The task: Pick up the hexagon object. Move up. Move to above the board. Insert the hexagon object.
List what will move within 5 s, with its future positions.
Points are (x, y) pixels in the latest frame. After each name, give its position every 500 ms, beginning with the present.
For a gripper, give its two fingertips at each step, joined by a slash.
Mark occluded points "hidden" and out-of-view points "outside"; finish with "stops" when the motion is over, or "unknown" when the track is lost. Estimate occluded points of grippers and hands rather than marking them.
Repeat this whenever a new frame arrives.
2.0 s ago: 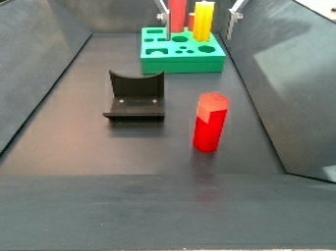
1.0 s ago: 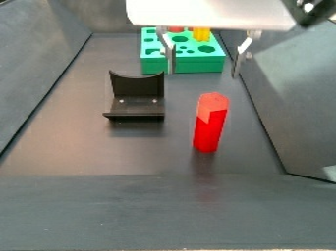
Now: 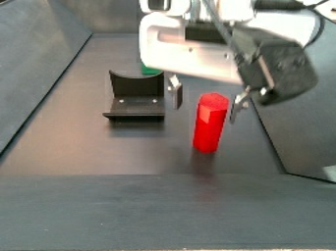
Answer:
red hexagonal peg: (211, 123) (211, 123) (213, 123) (211, 109) (207, 92) (202, 70) (195, 35) (193, 10) (190, 1) hidden hidden
gripper: (181, 107)/(228, 119) (197, 116)/(218, 122) (201, 117)/(222, 123) (198, 112)/(220, 118) (202, 90)/(226, 97) (187, 57)/(212, 63) (177, 17)/(205, 22) outside outside outside outside

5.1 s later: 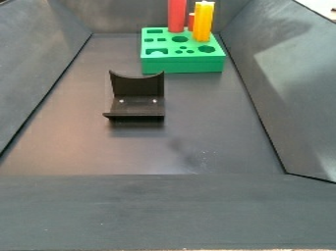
red hexagonal peg: hidden hidden hidden hidden (201, 2) (208, 12) (208, 18) (209, 27) (209, 30) (214, 30) (212, 30)
gripper: outside outside outside outside outside (200, 1)/outside (201, 11)/(216, 10) (203, 20)/(217, 19) (203, 24)/(217, 23) (207, 24)/(221, 23) (206, 24)/(220, 23)

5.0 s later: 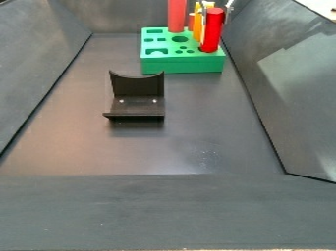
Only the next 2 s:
red hexagonal peg: (212, 30) (212, 30) (211, 30) (211, 30) (210, 40)
gripper: (206, 24)/(220, 23) (205, 24)/(219, 23) (205, 24)/(218, 23) (204, 24)/(218, 23) (203, 35)/(217, 35)

